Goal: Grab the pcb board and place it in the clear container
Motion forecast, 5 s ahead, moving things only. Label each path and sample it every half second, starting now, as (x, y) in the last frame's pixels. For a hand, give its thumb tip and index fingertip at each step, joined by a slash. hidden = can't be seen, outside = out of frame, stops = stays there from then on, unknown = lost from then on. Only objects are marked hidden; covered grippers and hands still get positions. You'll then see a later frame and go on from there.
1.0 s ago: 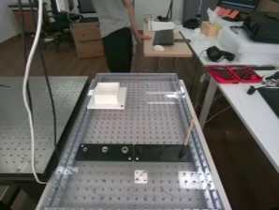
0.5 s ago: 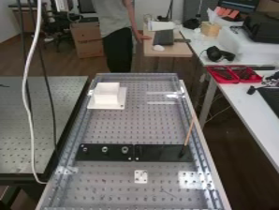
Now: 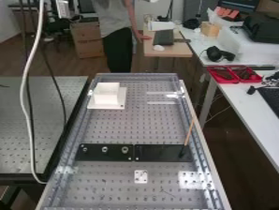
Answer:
five-fingered robot hand: outside (133, 9)/(170, 6) (128, 54)/(166, 54) (123, 90)/(160, 100) (125, 109)/(157, 123) (131, 122)/(151, 125) (139, 131)/(150, 128) (143, 139)/(151, 138) (144, 144)/(150, 142) stops
human hand in black glove on the left: outside outside (126, 10)/(133, 11) (125, 20)/(133, 21) (127, 27)/(135, 26) (130, 32)/(136, 32) (133, 37)/(138, 37) (134, 40)/(139, 41) stops

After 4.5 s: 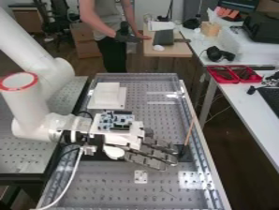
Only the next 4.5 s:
five-fingered robot hand: (145, 145)/(150, 144) (146, 144)/(151, 143) (146, 143)/(152, 142) (147, 142)/(153, 141) (148, 141)/(153, 140) (149, 111)/(154, 110) (152, 76)/(157, 74) (158, 82)/(163, 80) (160, 90)/(165, 90) (157, 74)/(178, 67)
human hand in black glove on the left: (135, 42)/(139, 42) (135, 41)/(139, 41) (135, 39)/(139, 40) (135, 38)/(139, 38) (135, 37)/(139, 37) (136, 28)/(140, 28) (137, 20)/(141, 19) (140, 25)/(144, 25) (139, 28)/(143, 28) (136, 8)/(143, 5)
bare human hand on the right: (142, 43)/(151, 38) (142, 43)/(151, 38) (142, 43)/(151, 38) (142, 43)/(151, 38) (142, 43)/(151, 38) (142, 43)/(151, 38) (142, 43)/(151, 38) (142, 43)/(151, 38) (142, 43)/(151, 38) (153, 37)/(162, 35)

